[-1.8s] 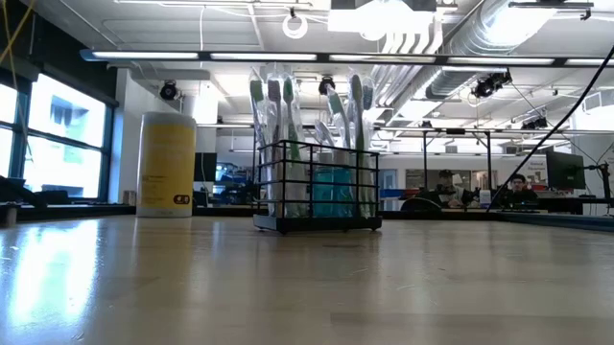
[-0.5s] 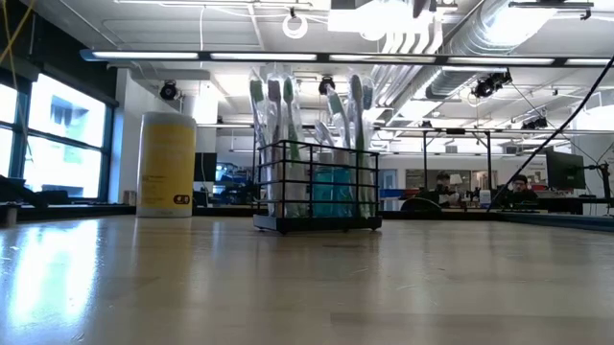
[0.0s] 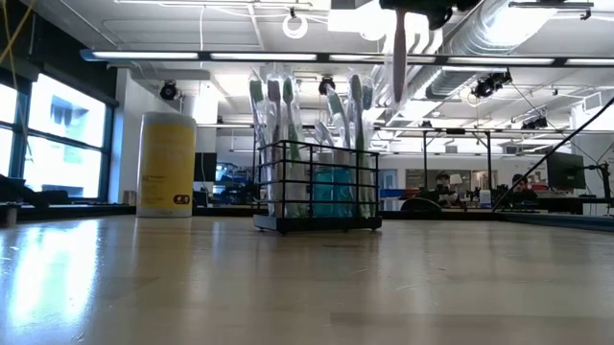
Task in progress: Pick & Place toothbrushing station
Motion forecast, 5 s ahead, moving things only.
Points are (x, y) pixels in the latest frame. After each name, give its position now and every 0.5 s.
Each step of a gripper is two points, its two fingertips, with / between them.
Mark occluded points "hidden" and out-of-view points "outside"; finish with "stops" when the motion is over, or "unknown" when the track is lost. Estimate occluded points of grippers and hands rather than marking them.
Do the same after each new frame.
wrapped orange toothbrush: (400, 40) (399, 27) (387, 53) (375, 79) (364, 105) (364, 125) (365, 144) stops
robot's left gripper: outside outside (193, 19)/outside (183, 63)/(144, 34) (177, 87)/(139, 61) (177, 87)/(140, 61) (177, 87)/(140, 62) (177, 88)/(139, 63) (173, 96)/(139, 67) (173, 97)/(139, 68) (130, 88)/(124, 83)
robot's right gripper: outside outside (369, 2)/(369, 3) (367, 51)/(366, 52) (349, 92)/(349, 93) (347, 134)/(347, 134) (354, 152)/(354, 153) (357, 159)/(358, 160) (367, 150)/(369, 157) (383, 124)/(383, 131) (443, 116)/(443, 116)

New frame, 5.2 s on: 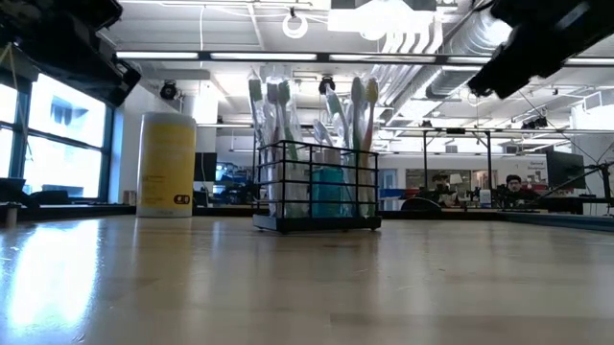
robot's left gripper: (119, 79)/(117, 78) (108, 57)/(108, 57) (105, 75)/(105, 75) (93, 75)/(93, 75) (98, 79)/(98, 79) stops
robot's right gripper: (465, 88)/(465, 88) (492, 65)/(492, 65) (499, 82)/(498, 82) (497, 88)/(497, 89) (502, 117)/(502, 117) stops

